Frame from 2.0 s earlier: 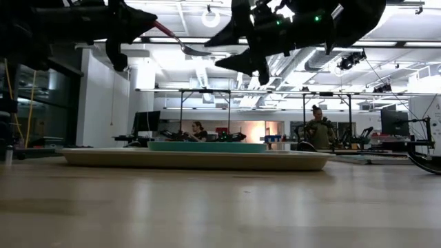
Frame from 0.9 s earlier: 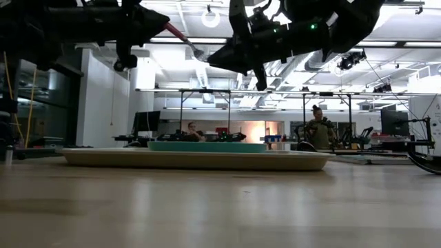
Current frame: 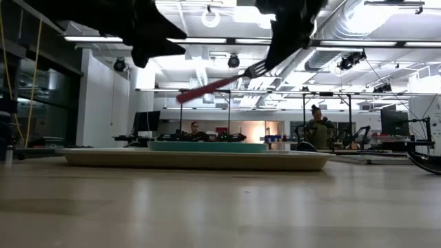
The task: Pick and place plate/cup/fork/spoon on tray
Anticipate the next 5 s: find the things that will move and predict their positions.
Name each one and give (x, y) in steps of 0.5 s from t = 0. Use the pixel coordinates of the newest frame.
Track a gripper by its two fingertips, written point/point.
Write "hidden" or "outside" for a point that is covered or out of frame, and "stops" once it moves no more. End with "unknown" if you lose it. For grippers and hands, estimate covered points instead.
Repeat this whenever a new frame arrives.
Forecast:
fork with red handle: (225, 81) (194, 83) (185, 77) (183, 76) (176, 92) (171, 47) (189, 41) (198, 50) (204, 52) (212, 65) (208, 84)
robot's left gripper: (185, 50)/(186, 39) (185, 73)/(182, 60) (181, 85)/(178, 72) (176, 83)/(174, 76) (162, 102)/(162, 101) (163, 59)/(163, 59) (186, 51)/(186, 51) (196, 57)/(196, 57) (196, 57)/(196, 57) (190, 64)/(190, 57) (195, 52)/(193, 42)
robot's right gripper: (268, 69)/(268, 69) (243, 61)/(243, 61) (237, 57)/(237, 57) (234, 56)/(234, 56) (243, 56)/(244, 57) (281, 72)/(286, 72) (230, 18)/(237, 32) (216, 20)/(224, 32) (220, 24)/(221, 25) (243, 40)/(243, 40) (218, 56)/(218, 56)

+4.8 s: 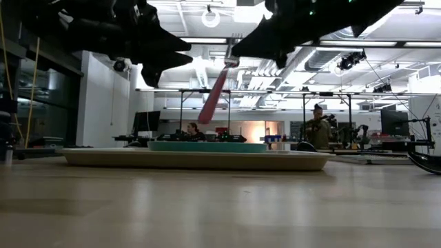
fork with red handle: (218, 83) (193, 87) (181, 88) (178, 87) (175, 87) (174, 85) (182, 82) (204, 82) (162, 94) (150, 116) (136, 132)
robot's left gripper: (192, 58)/(191, 48) (195, 42)/(192, 31) (195, 41)/(193, 33) (195, 34)/(194, 28) (208, 35)/(207, 29) (204, 39)/(203, 37) (198, 35)/(198, 34) (183, 45)/(183, 45) (157, 54)/(157, 54) (158, 88)/(158, 88) (153, 115)/(153, 115)
robot's right gripper: (232, 53)/(232, 53) (196, 52)/(196, 52) (193, 46)/(193, 46) (189, 42)/(189, 42) (190, 44)/(190, 44) (189, 43)/(189, 43) (188, 38)/(188, 38) (191, 44)/(196, 51) (206, 37)/(213, 49) (212, 47)/(219, 57) (213, 48)/(219, 59)

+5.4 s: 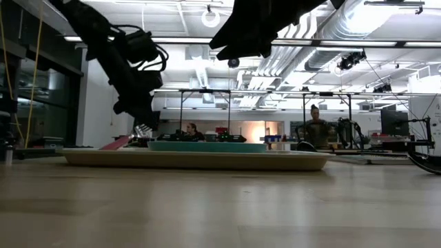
robot's left gripper: (154, 128)/(154, 128) (150, 139)/(150, 139) (145, 145)/(145, 145) (142, 147)/(144, 146) (143, 143)/(148, 141) (144, 143)/(150, 140) (144, 143)/(150, 140) (144, 143)/(150, 140) (144, 143)/(150, 140) (158, 103)/(162, 98) (167, 61)/(165, 52)
robot's right gripper: (211, 46)/(218, 57) (211, 46)/(218, 57) (211, 45)/(218, 57) (210, 44)/(217, 55) (210, 44)/(217, 55) (210, 44)/(217, 55) (210, 44)/(217, 55) (210, 44)/(217, 55) (210, 44)/(217, 56) (259, 58)/(266, 65) (295, 43)/(298, 58)

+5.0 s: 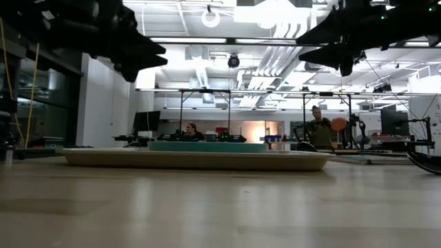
robot's left gripper: (167, 61)/(165, 52) (158, 70)/(155, 66) (128, 90)/(122, 89) (101, 130)/(101, 130) (89, 149)/(89, 149) (89, 158)/(89, 158) (94, 159)/(94, 159) (92, 155)/(92, 155) (132, 94)/(132, 94) (169, 13)/(169, 13) (162, 15)/(162, 15)
robot's right gripper: (295, 43)/(298, 58) (294, 33)/(296, 48) (294, 30)/(296, 45) (294, 31)/(296, 45) (294, 31)/(296, 46) (294, 31)/(296, 46) (294, 31)/(296, 46) (294, 31)/(296, 46) (294, 32)/(296, 47) (294, 33)/(296, 47) (311, 73)/(320, 83)

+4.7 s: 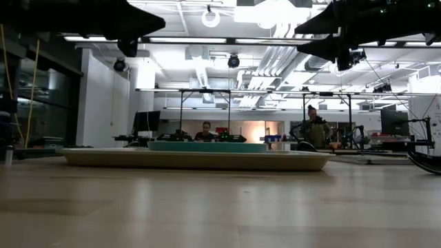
spoon with teal handle: (431, 164) (431, 164) (431, 164) (431, 163) (424, 159) (394, 116) (331, 61) (256, 47) (196, 39) (194, 32) (194, 38)
robot's left gripper: (164, 22)/(164, 22) (162, 15)/(162, 15) (161, 14)/(161, 14) (161, 14)/(161, 14) (161, 14)/(161, 14) (161, 14)/(161, 14) (162, 15)/(162, 15) (179, 34)/(176, 23) (205, 32)/(197, 9) (205, 31)/(203, 24) (205, 32)/(204, 32)
robot's right gripper: (294, 32)/(296, 48) (373, 113)/(383, 117) (423, 157)/(435, 156) (417, 171)/(426, 171) (407, 163)/(408, 164) (355, 113)/(355, 113) (292, 39)/(292, 39) (241, 1)/(241, 2) (196, 2)/(196, 2) outside outside

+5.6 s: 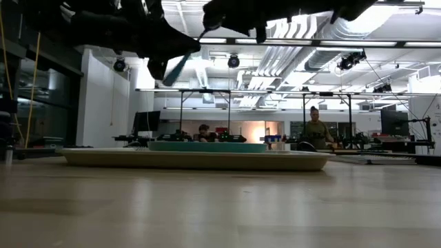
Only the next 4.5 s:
spoon with teal handle: (193, 45) (177, 43) (160, 39) (154, 33) (153, 68) (156, 41) (156, 48) (156, 56) (158, 60) (164, 61)
robot's left gripper: (200, 47)/(200, 47) (181, 45)/(181, 45) (162, 38)/(162, 38) (157, 30)/(157, 30) (157, 66)/(157, 66) (159, 42)/(159, 42) (161, 37)/(161, 37) (160, 49)/(160, 49) (165, 57)/(165, 57) (167, 67)/(167, 67)
robot's right gripper: (204, 9)/(210, 20) (211, 22)/(219, 34) (227, 31)/(234, 40) (229, 42)/(236, 49) (215, 61)/(224, 67) (193, 40)/(201, 49) (206, 60)/(206, 60) (211, 57)/(211, 57) (211, 54)/(211, 54) (206, 31)/(206, 31)

